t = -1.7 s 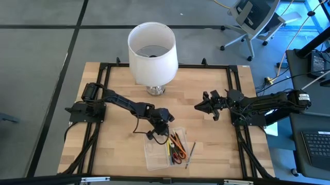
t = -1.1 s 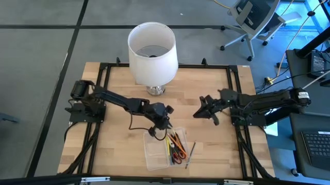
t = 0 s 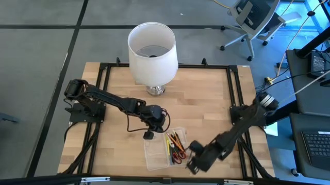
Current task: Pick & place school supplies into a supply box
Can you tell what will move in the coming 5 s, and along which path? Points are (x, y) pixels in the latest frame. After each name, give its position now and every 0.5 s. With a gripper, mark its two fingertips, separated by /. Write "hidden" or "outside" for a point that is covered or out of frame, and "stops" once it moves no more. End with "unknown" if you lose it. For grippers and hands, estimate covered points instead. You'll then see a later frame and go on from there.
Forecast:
gray pen: (191, 155) (191, 155) (191, 155) hidden hidden hidden hidden hidden hidden (193, 147) (194, 146)
robot's left gripper: (163, 131)/(162, 131) (163, 131)/(162, 132) (163, 131)/(162, 132) (162, 132)/(161, 133) (159, 132)/(159, 132) (159, 132)/(159, 132) (159, 131)/(159, 132) (158, 133)/(158, 134) (156, 137)/(156, 137) (156, 135)/(156, 136) (154, 134)/(154, 134)
robot's right gripper: (192, 164)/(193, 163) (191, 173)/(193, 172) (194, 167)/(198, 166) (189, 162)/(194, 161) (187, 161)/(192, 160) (189, 160)/(194, 158) (197, 155)/(198, 154) (195, 149)/(196, 148) (194, 148)/(196, 146) (193, 148)/(196, 145) (191, 150)/(194, 147)

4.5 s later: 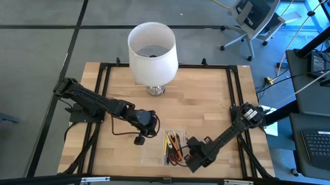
robot's left gripper: (156, 135)/(156, 136) (154, 134)/(154, 134) (146, 131)/(146, 131) (147, 129)/(147, 129) stops
robot's right gripper: (193, 148)/(196, 145) (191, 150)/(194, 147) (194, 153)/(197, 150) (207, 161)/(209, 156) (199, 161)/(201, 157) (199, 157)/(201, 153) (198, 155)/(200, 151) stops

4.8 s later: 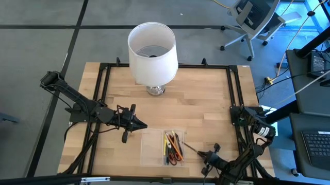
gray pen: (193, 150) (193, 149) (195, 145) (199, 144) (199, 145) (197, 147) (195, 150) (195, 150) (194, 149) stops
robot's right gripper: (198, 153)/(199, 152) (200, 151)/(200, 151) (202, 149)/(202, 148) (207, 147)/(207, 147) (204, 151)/(204, 150) (200, 156)/(201, 155) (201, 155)/(201, 155) (200, 154)/(201, 154) (200, 154)/(200, 154) (201, 157)/(202, 155) (196, 153)/(197, 151)

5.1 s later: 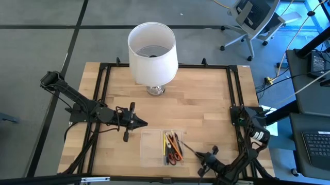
gray pen: (191, 150) (190, 148) (189, 144) (189, 137) (189, 133) (189, 133) (191, 132) (193, 131) (193, 132) (189, 135) (183, 139)
robot's right gripper: (195, 152)/(195, 150) (193, 150)/(194, 149) (194, 149)/(195, 149) (195, 142)/(195, 142) (193, 137)/(194, 136) (193, 137)/(194, 137) (195, 136)/(196, 136) (197, 136)/(198, 135) (196, 137)/(197, 136) (194, 139)/(195, 138) (183, 151)/(184, 150)

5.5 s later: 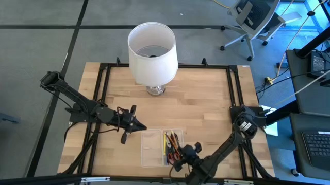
clear plastic supply box: (162, 148) (162, 148) (162, 148) (162, 148) (163, 148) (166, 147) (169, 147) (173, 146) (177, 146) stops
gray pen: (177, 143) (176, 144) (176, 145) (175, 145) (176, 145) (177, 145) (179, 145) (181, 145) (182, 146) (185, 146) (182, 147)
orange pencil: (175, 147) (175, 147) (175, 147) (175, 147) (175, 147) (177, 147) (178, 147) (180, 146) (181, 146) (183, 146) (180, 147)
red-handled scissors: (172, 153) (172, 153) (172, 153) (172, 153) (172, 153) (174, 153) (175, 153) (177, 152) (178, 152) (180, 152) (176, 152)
yellow pencil: (164, 144) (164, 144) (164, 144) (164, 144) (165, 144) (167, 144) (168, 143) (170, 143) stops
robot's left gripper: (147, 128)/(147, 129) (146, 132)/(145, 133) (141, 139)/(141, 140) (133, 145)/(133, 145) (135, 145)/(135, 145) (141, 141)/(141, 141) (149, 146)/(149, 146) (158, 136)/(158, 136) (165, 134)/(165, 134) (171, 138)/(171, 139) (177, 144)/(177, 144)
robot's right gripper: (177, 149)/(178, 148) (176, 150)/(178, 149) (179, 149)/(180, 148) (191, 156)/(192, 154) (192, 156)/(193, 155) (191, 154)/(192, 153) (190, 155)/(192, 154) (190, 155)/(191, 154) (195, 155)/(196, 153) (191, 155)/(193, 154) (194, 158)/(195, 157)

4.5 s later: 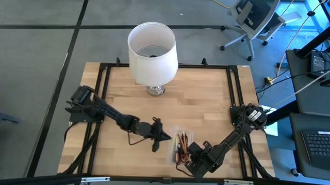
clear plastic supply box: (180, 146) (178, 147) (177, 147) (175, 147) (172, 146) (171, 145) (171, 144) (171, 143) (172, 143) (174, 147) (174, 149)
gray pen: (185, 146) (182, 147) (180, 147) (178, 147) (175, 146) hidden hidden hidden hidden hidden hidden
orange pencil: (183, 146) (180, 147) (178, 147) (176, 147) (173, 146) hidden hidden hidden hidden hidden hidden
red-handled scissors: (180, 152) (176, 152) (174, 152) (173, 152) (171, 151) hidden hidden hidden hidden hidden hidden
yellow pencil: (174, 142) (172, 142) (170, 142) (169, 142) (166, 141) (165, 140) (165, 139) (164, 139) (164, 139) (165, 144) (166, 145)
robot's left gripper: (171, 138)/(171, 139) (177, 144)/(177, 144) (176, 141)/(176, 141) (173, 141)/(173, 141) (169, 141)/(169, 141) (167, 139)/(167, 139) (169, 139)/(169, 139) (170, 140)/(170, 140) (166, 141)/(166, 141) (161, 147)/(161, 147) (160, 149)/(160, 149)
robot's right gripper: (191, 155)/(193, 154) (194, 158)/(195, 157) (197, 158)/(198, 156) (190, 152)/(191, 150) (182, 148)/(182, 147) (174, 150)/(174, 146) (171, 148)/(171, 142) (169, 145)/(170, 139) (173, 147)/(173, 141) (176, 152)/(175, 146) (176, 152)/(176, 146)

